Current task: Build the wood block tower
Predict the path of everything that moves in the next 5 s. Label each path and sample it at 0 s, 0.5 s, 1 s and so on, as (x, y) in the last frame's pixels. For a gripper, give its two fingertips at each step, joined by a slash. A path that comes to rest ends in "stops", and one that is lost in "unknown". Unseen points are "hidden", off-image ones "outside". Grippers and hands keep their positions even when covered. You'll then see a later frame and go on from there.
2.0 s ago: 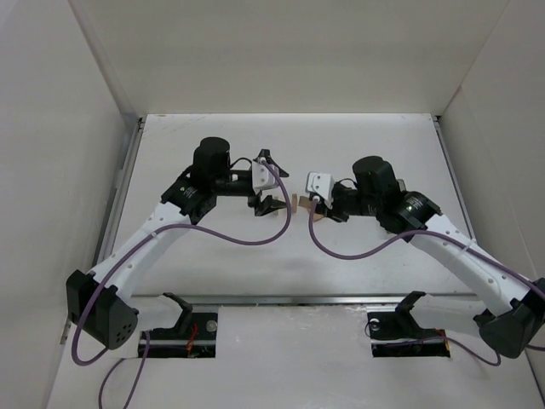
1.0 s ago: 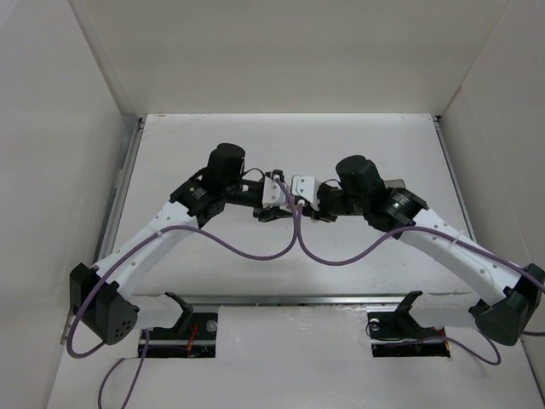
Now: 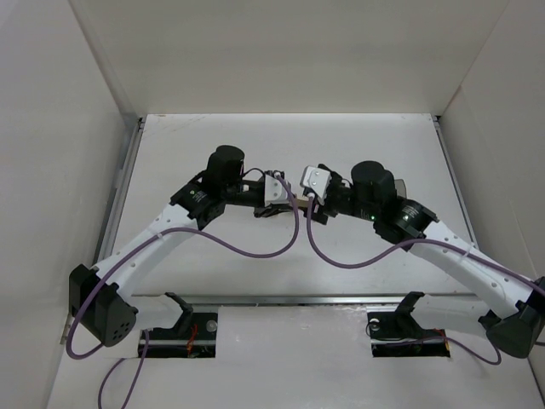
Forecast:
wooden block: (297, 203) (298, 201) (296, 190) (292, 185) (291, 184) (291, 185) (291, 184) (289, 181) (288, 195) (282, 192) (283, 198)
robot's left gripper: (296, 199)/(296, 208) (294, 196)/(294, 205) (289, 186)/(292, 194) (286, 179)/(288, 188) (285, 181)/(288, 189) (288, 183)/(290, 192) (287, 181)/(289, 189) (281, 172)/(289, 207) (245, 177)/(268, 206) (228, 191)/(255, 213) (225, 193)/(253, 215)
robot's right gripper: (297, 206)/(305, 181) (304, 203)/(318, 177) (319, 179)/(349, 165) (304, 175)/(328, 184) (300, 167)/(313, 190) (291, 174)/(299, 189) (293, 177)/(297, 185) (295, 178)/(298, 185) (292, 188)/(296, 196) (287, 188)/(290, 195) (288, 194)/(291, 201)

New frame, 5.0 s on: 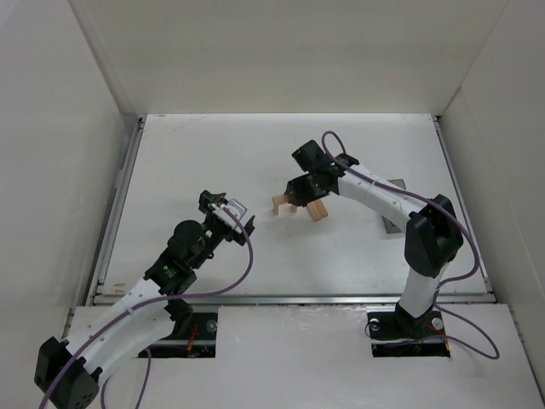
robot's left gripper: (225, 193)/(253, 215) (225, 195)/(253, 217) (225, 196)/(252, 217) (224, 195)/(252, 216) (224, 197)/(252, 218) (224, 197)/(252, 218) (224, 197)/(252, 218) (224, 197)/(252, 218) (224, 197)/(252, 218) (234, 197)/(259, 221) (264, 187)/(276, 219)
robot's right gripper: (289, 194)/(291, 201) (290, 193)/(292, 200) (289, 192)/(291, 199) (289, 193)/(291, 199) (289, 194)/(291, 200) (288, 193)/(291, 200) (289, 193)/(291, 200) (288, 192)/(291, 201) (287, 190)/(291, 200) (290, 184)/(298, 199) (309, 165)/(329, 179)

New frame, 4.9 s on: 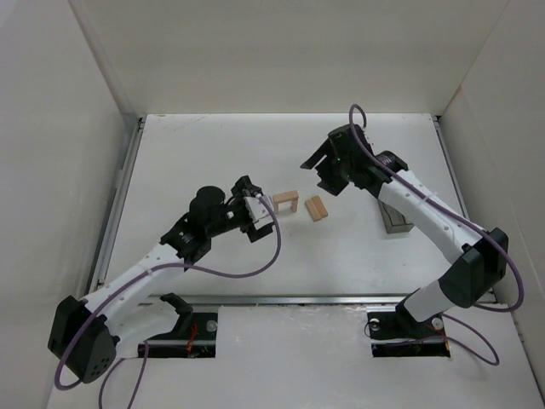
robot's left gripper: (261, 189)/(275, 221) (265, 191)/(274, 222) (266, 186)/(278, 215) (266, 179)/(279, 207) (264, 177)/(276, 204) (264, 175)/(276, 202) (263, 173)/(276, 200) (265, 176)/(276, 204) (254, 175)/(268, 200) (247, 180)/(263, 203) (243, 180)/(261, 204)
robot's right gripper: (304, 166)/(319, 183) (308, 170)/(334, 174) (308, 179)/(335, 179) (309, 176)/(335, 175) (310, 172)/(337, 171) (308, 173)/(335, 172) (308, 173)/(334, 172) (308, 173)/(334, 172) (323, 201)/(340, 200) (321, 208)/(337, 205) (321, 213)/(333, 210)

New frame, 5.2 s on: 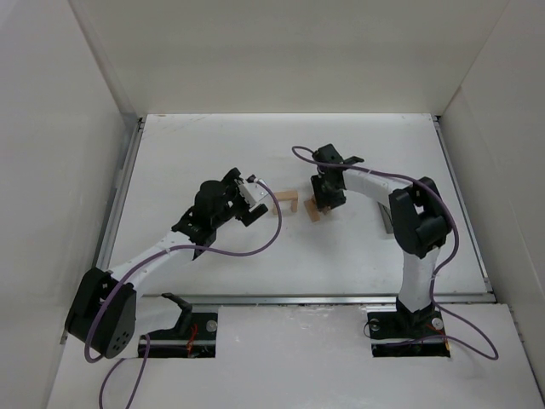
wooden block: (322, 204) (341, 161) (349, 128) (323, 142) (318, 148) (315, 151) (312, 152) (302, 155) (282, 165) (270, 181) (273, 185)
robot's left gripper: (243, 180)/(260, 203) (243, 180)/(261, 202) (279, 101)/(299, 135) (313, 107)/(329, 140) (309, 121)/(323, 147) (315, 136)/(320, 147) (316, 139)/(319, 146) (307, 145)/(310, 152) (286, 155)/(288, 163) (273, 175)/(273, 183) (277, 182)/(276, 189)
robot's right gripper: (321, 209)/(331, 208) (329, 200)/(333, 199) (349, 129)/(355, 128) (323, 149)/(328, 147) (313, 155)/(318, 152) (312, 156)/(317, 154) (312, 157)/(317, 154) (301, 165)/(328, 152) (298, 172)/(326, 157) (328, 152)/(355, 148) (327, 157)/(351, 155)

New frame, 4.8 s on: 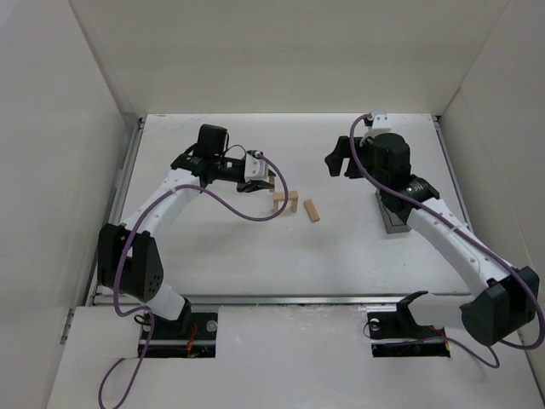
robot's left gripper: (275, 177)/(275, 185) (279, 182)/(278, 190) (278, 179)/(278, 187) (277, 179)/(277, 186) (276, 180)/(277, 187) (277, 179)/(277, 186) (277, 180)/(278, 187) (278, 181)/(279, 189) (278, 181)/(279, 189) (278, 180)/(279, 191) (278, 178)/(279, 199)

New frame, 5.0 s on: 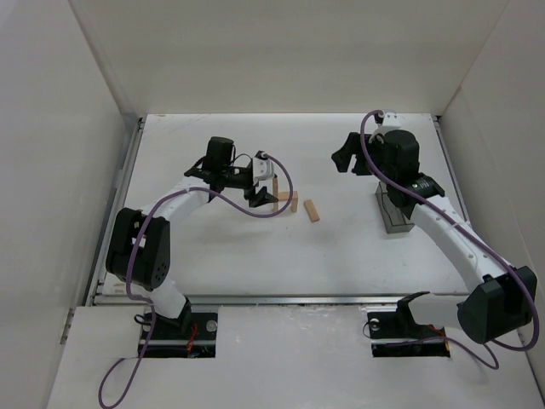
wooden block: (312, 210) (312, 210) (312, 210) (312, 210) (312, 210) (313, 210) (323, 186) (309, 172) (300, 177) (298, 181) (297, 182)
robot's left gripper: (278, 178)/(279, 199) (275, 171)/(277, 202) (260, 150)/(269, 186) (226, 133)/(254, 160) (222, 138)/(251, 162) (221, 140)/(250, 163) (226, 144)/(253, 170) (261, 139)/(268, 172) (294, 166)/(292, 182) (296, 170)/(294, 184) (296, 171)/(293, 188)
robot's right gripper: (333, 155)/(355, 154) (331, 165)/(353, 165) (320, 202)/(341, 199) (313, 216)/(330, 213) (306, 216)/(322, 212) (308, 215)/(319, 213) (321, 208)/(328, 207) (311, 178)/(317, 172) (302, 187)/(306, 180) (298, 190)/(301, 182) (296, 191)/(300, 183)

